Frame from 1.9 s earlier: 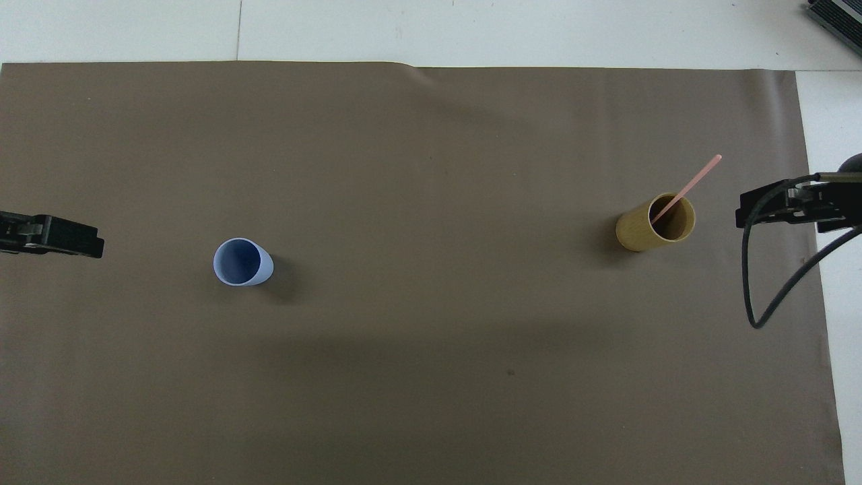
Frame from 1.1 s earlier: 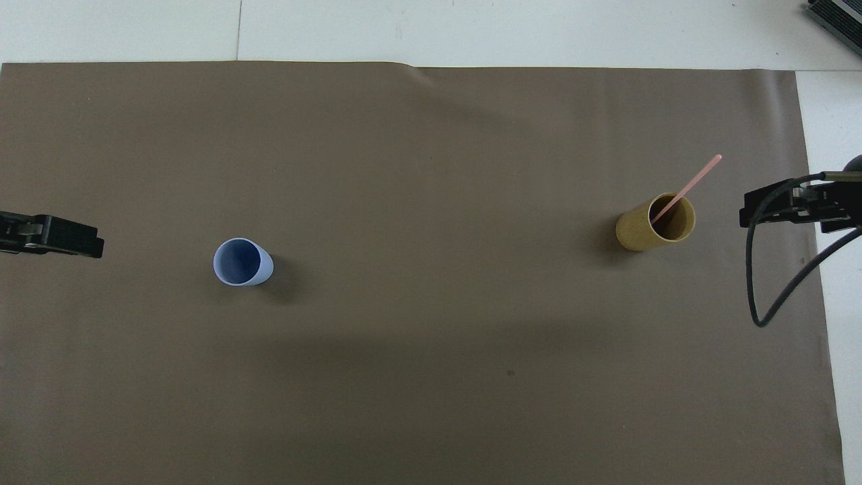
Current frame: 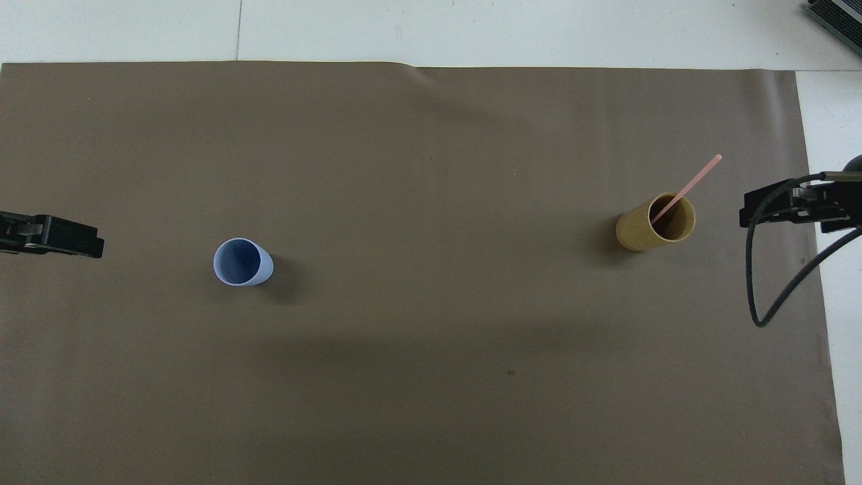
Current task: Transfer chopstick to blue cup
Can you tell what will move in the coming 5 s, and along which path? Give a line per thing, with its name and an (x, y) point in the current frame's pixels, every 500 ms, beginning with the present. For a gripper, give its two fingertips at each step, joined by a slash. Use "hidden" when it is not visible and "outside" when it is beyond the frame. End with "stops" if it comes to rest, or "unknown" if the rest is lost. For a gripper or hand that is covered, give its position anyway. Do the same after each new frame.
blue cup: (242, 263) (242, 263) (242, 263) (242, 263) (242, 263) (245, 263) (259, 252) (323, 258) (401, 274) (427, 283) (426, 291)
pink chopstick: (676, 199) (676, 199) (676, 199) (676, 199) (676, 199) (674, 200) (673, 201) (672, 202) (668, 198) (681, 193) (708, 180)
robot's left gripper: (94, 247)/(15, 244) (101, 250)/(23, 247) (178, 261)/(115, 260) (218, 266)/(162, 268) (246, 266)/(197, 270) (238, 273)/(222, 274) (221, 252)/(218, 252) (308, 260)/(305, 261) (388, 279)/(386, 279) (408, 281)/(406, 281) (404, 288)/(402, 288)
robot's right gripper: (822, 223)/(745, 218) (817, 200)/(742, 195) (815, 202)/(740, 197) (815, 197)/(740, 192) (785, 163)/(719, 155) (763, 155)/(705, 154) (733, 166)/(685, 161) (714, 167)/(695, 164) (704, 161)/(699, 160) (719, 156)/(714, 155) (766, 139)/(761, 138)

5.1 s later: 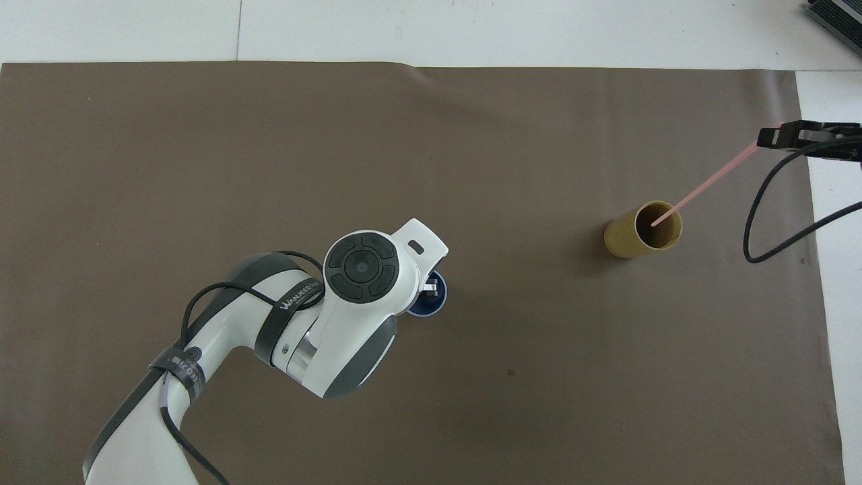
pink chopstick: (715, 176) (660, 180) (594, 193) (523, 232) (443, 266) (417, 264) stops
robot's left gripper: (403, 291)/(400, 291) (409, 293)/(389, 295) (394, 266)/(340, 274) (288, 244)/(227, 251) (195, 239)/(133, 241) (118, 237)/(44, 237) (77, 246)/outside (67, 249)/outside (66, 248)/outside (61, 238)/outside (62, 238)/outside
robot's right gripper: (768, 138)/(762, 137) (700, 142)/(694, 142) (613, 156)/(607, 158) (537, 195)/(531, 198) (452, 238)/(446, 240) (416, 230)/(410, 233) (422, 234)/(408, 241) (436, 227)/(400, 245) (566, 205)/(498, 226) (730, 181)/(652, 183) (807, 202)/(727, 195)

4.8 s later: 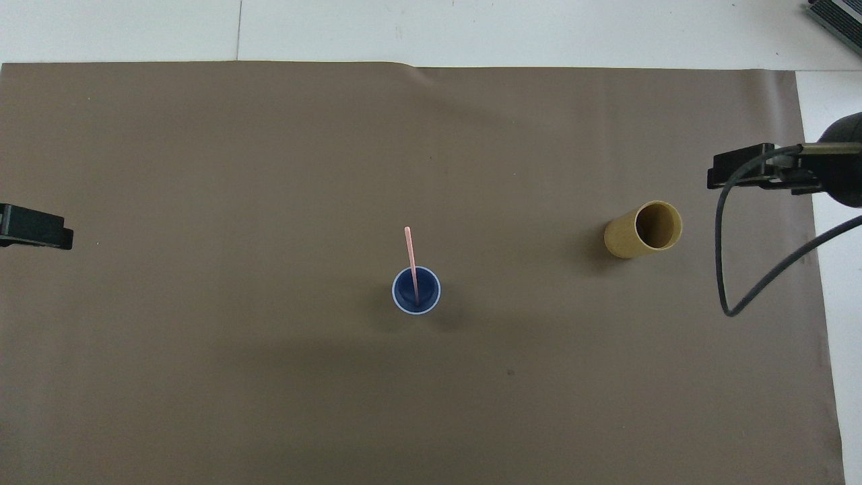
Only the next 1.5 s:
robot's right gripper: (792, 184)/(712, 179) (815, 233)/(734, 225) (827, 253)/(748, 243) (824, 249)/(745, 239)

